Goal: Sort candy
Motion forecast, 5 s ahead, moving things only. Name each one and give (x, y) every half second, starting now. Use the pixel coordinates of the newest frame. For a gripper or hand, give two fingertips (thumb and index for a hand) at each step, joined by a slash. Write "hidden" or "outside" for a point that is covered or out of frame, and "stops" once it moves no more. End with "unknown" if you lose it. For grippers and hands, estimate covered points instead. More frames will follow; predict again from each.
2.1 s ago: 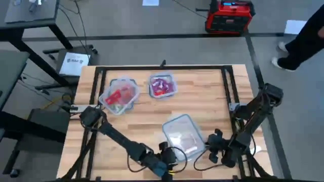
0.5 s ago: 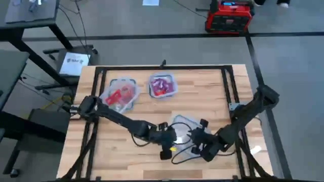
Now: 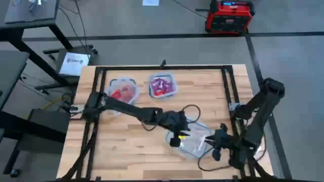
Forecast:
clear container with blue-rimmed lid: (190, 138) (188, 138) (187, 142) (187, 143) (186, 143) (186, 143) (186, 143) (186, 144) (184, 148) stops
robot's left gripper: (191, 133)/(190, 136) (191, 140)/(190, 143) (194, 141)/(194, 144) (196, 136)/(196, 136) (198, 139)/(198, 139) (194, 139)/(194, 139) (192, 140)/(192, 140) (192, 140)/(192, 140) (194, 145)/(194, 145) (198, 144)/(198, 144) (199, 145)/(199, 145)
robot's right gripper: (204, 140)/(205, 138) (205, 146)/(206, 144) (208, 136)/(209, 134) (209, 136)/(210, 134) (211, 137)/(212, 135) (211, 137)/(212, 136) (210, 136)/(211, 135) (206, 137)/(207, 136) (205, 138)/(206, 137) stops

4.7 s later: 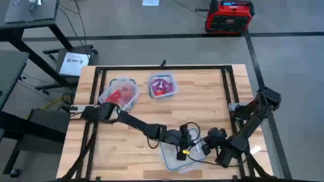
clear container with blue-rimmed lid: (183, 150) (183, 150) (183, 150) (183, 154) (182, 161) (183, 161) (183, 159) (184, 154) (186, 142) (184, 139) (181, 136)
robot's left gripper: (197, 145)/(197, 145) (199, 145)/(199, 145) (198, 144)/(198, 144) (198, 145)/(198, 145) (197, 146)/(197, 146) (197, 142)/(197, 142) (191, 144)/(191, 144) (173, 154)/(173, 154) (173, 148)/(173, 148) (171, 156)/(171, 156) (177, 152)/(177, 152)
robot's right gripper: (203, 139)/(205, 138) (203, 139)/(205, 138) (203, 139)/(205, 138) (202, 140)/(203, 139) (194, 144)/(195, 143) (198, 138)/(199, 137) (200, 138)/(201, 135) (187, 147)/(188, 142) (194, 126)/(194, 126) (190, 125)/(190, 125) (187, 126)/(187, 126)

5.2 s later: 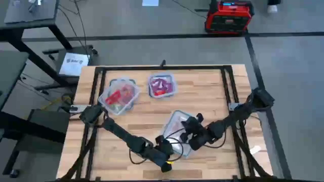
clear container with blue-rimmed lid: (180, 134) (183, 132) (186, 132) (187, 132) (185, 138) (176, 137) (171, 136) (171, 140) (171, 147) (173, 142) (173, 142)
passerby's hand: outside outside outside (290, 22)/(292, 26) (286, 58)/(289, 63) (295, 104)/(299, 110) outside outside outside outside outside
robot's left gripper: (178, 147)/(178, 147) (177, 149)/(177, 149) (180, 145)/(180, 145) (186, 140)/(186, 140) (181, 141)/(181, 141) (177, 136)/(177, 136) (176, 139)/(176, 139) (176, 139)/(176, 139) (178, 141)/(178, 141) (180, 139)/(180, 139) (167, 124)/(167, 124)
robot's right gripper: (183, 126)/(183, 126) (183, 130)/(183, 130) (192, 120)/(192, 120) (203, 115)/(203, 115) (199, 128)/(199, 128) (197, 140)/(197, 140) (192, 145)/(192, 145) (188, 140)/(188, 140) (185, 136)/(185, 136) (193, 132)/(193, 132) (184, 142)/(184, 142)

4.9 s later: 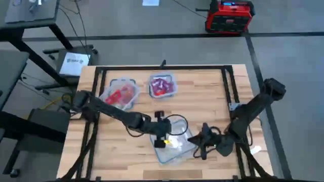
clear container with blue-rimmed lid: (173, 142) (173, 142) (183, 136) (187, 134) (186, 133) (185, 132) (186, 133) (187, 142) (189, 146) (191, 149) (188, 151)
robot's left gripper: (171, 129)/(171, 129) (159, 121)/(159, 121) (164, 132)/(164, 132) (167, 132)/(167, 132) (167, 132)/(167, 132) (169, 131)/(169, 131) (171, 128)/(171, 128) (177, 131)/(177, 131) (176, 133)/(176, 133) (177, 132)/(177, 132) (180, 136)/(180, 136)
robot's right gripper: (187, 139)/(187, 139) (182, 142)/(182, 142) (190, 130)/(190, 130) (196, 129)/(196, 129) (178, 137)/(178, 137) (174, 132)/(174, 132) (174, 131)/(174, 131) (174, 131)/(174, 131) (175, 132)/(175, 132) (183, 144)/(183, 144) (178, 139)/(178, 139)

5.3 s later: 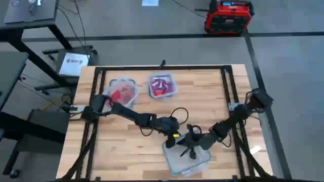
clear container with blue-rimmed lid: (186, 153) (187, 156) (190, 155) (192, 154) (192, 154) (192, 142) (190, 132) (189, 130) (185, 125) (183, 123) (183, 121)
robot's left gripper: (182, 141)/(182, 141) (181, 142)/(181, 142) (179, 132)/(179, 132) (178, 130)/(178, 130) (178, 138)/(178, 138) (177, 146)/(177, 146) (184, 146)/(184, 146) (168, 128)/(168, 128) (171, 131)/(171, 131) (174, 128)/(174, 128) (175, 124)/(175, 124)
robot's right gripper: (178, 139)/(178, 139) (177, 140)/(177, 140) (182, 140)/(182, 140) (196, 149)/(196, 149) (194, 151)/(194, 151) (192, 142)/(192, 142) (189, 124)/(189, 124) (184, 127)/(184, 127) (176, 126)/(176, 126) (174, 129)/(174, 129) (173, 132)/(173, 132)

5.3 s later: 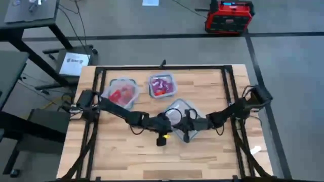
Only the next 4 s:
clear container with blue-rimmed lid: (182, 120) (189, 124) (187, 126) (180, 128) (175, 129) (176, 127) (173, 126) (172, 125) (193, 112)
robot's left gripper: (174, 128)/(174, 128) (181, 127)/(181, 127) (179, 130)/(179, 130) (184, 127)/(184, 127) (185, 128)/(185, 128) (186, 129)/(186, 129) (187, 130)/(187, 130) (170, 123)/(170, 123) (158, 120)/(158, 120)
robot's right gripper: (174, 130)/(174, 130) (192, 112)/(192, 112) (200, 121)/(200, 121) (195, 126)/(195, 126) (189, 128)/(189, 128) (185, 130)/(185, 130) (196, 128)/(196, 128) (175, 126)/(175, 126) (192, 114)/(192, 114)

